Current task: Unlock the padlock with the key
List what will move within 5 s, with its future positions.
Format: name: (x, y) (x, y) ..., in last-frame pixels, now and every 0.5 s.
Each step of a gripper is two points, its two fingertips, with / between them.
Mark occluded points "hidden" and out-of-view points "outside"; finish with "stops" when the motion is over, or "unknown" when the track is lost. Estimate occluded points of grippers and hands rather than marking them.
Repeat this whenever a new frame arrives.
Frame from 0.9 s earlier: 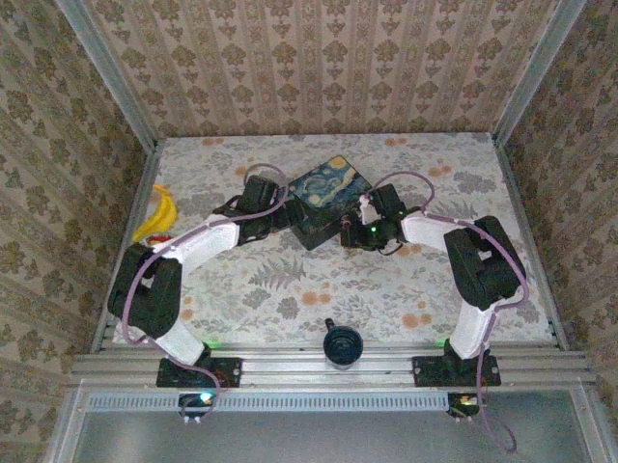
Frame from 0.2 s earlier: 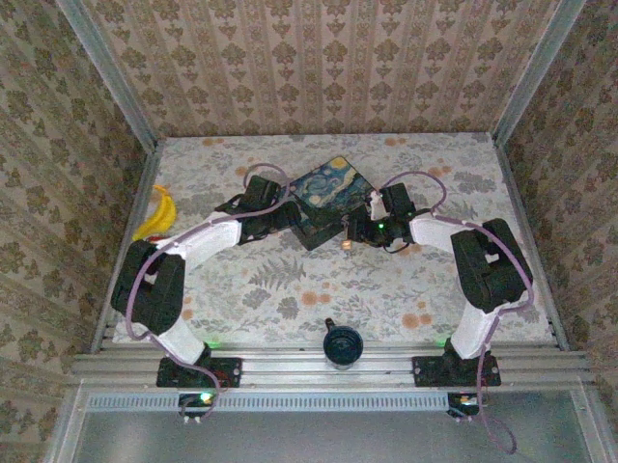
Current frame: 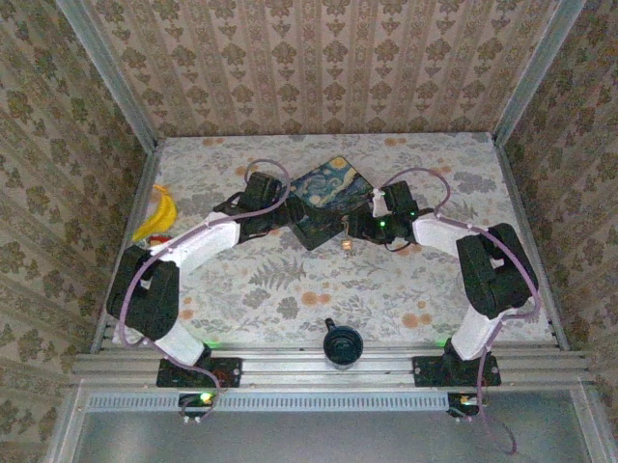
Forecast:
small brass padlock: (347, 238) (347, 238) (346, 238) (345, 236) (341, 235) (345, 231) (350, 228) (354, 224) (358, 231) (363, 239) (365, 246)
small metal key: (348, 253) (348, 253) (347, 253) (344, 251) (337, 249) (341, 245) (345, 241) (350, 237) (354, 245) (358, 252) (362, 260)
robot's left gripper: (272, 219)/(297, 211) (274, 222)/(303, 214) (274, 222)/(302, 215) (275, 222)/(302, 214) (274, 222)/(302, 214) (274, 222)/(301, 214) (275, 222)/(301, 214) (276, 222)/(301, 214) (276, 218)/(295, 211) (260, 204)/(273, 197) (273, 185)/(282, 180)
robot's right gripper: (349, 232)/(358, 234) (350, 231)/(357, 234) (347, 227)/(354, 229) (345, 228)/(351, 230) (347, 228)/(347, 228) (350, 225)/(350, 226) (356, 222)/(356, 223) (361, 217)/(361, 217) (368, 214)/(368, 214) (369, 223)/(369, 223) (368, 239)/(369, 239)

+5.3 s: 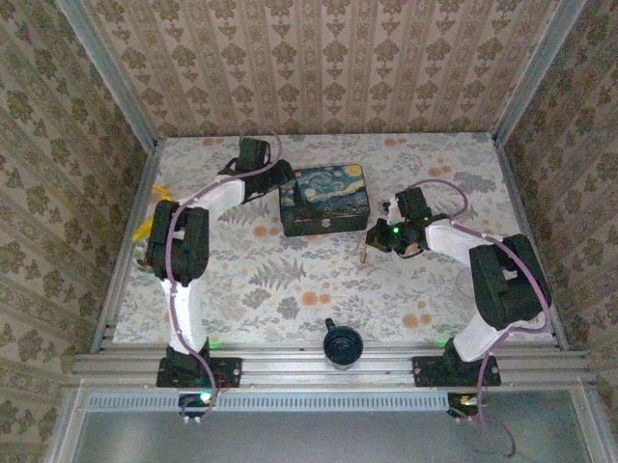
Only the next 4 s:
small brass padlock: (364, 251) (376, 257) stops
small metal key: (362, 265) (375, 270) (380, 272) stops
robot's left gripper: (277, 180)/(289, 173) (251, 180)/(275, 163) (201, 203)/(231, 189) (181, 225)/(216, 220) (195, 223)/(229, 225) (192, 222)/(226, 225) (188, 219)/(220, 220) (191, 215)/(224, 216) (193, 214)/(226, 217)
robot's right gripper: (367, 242)/(367, 242) (383, 251)/(384, 251) (385, 237)/(402, 240) (401, 216)/(435, 218) (412, 218)/(447, 219) (420, 218)/(454, 219) (414, 221)/(446, 222) (409, 212)/(441, 210) (410, 214)/(442, 212)

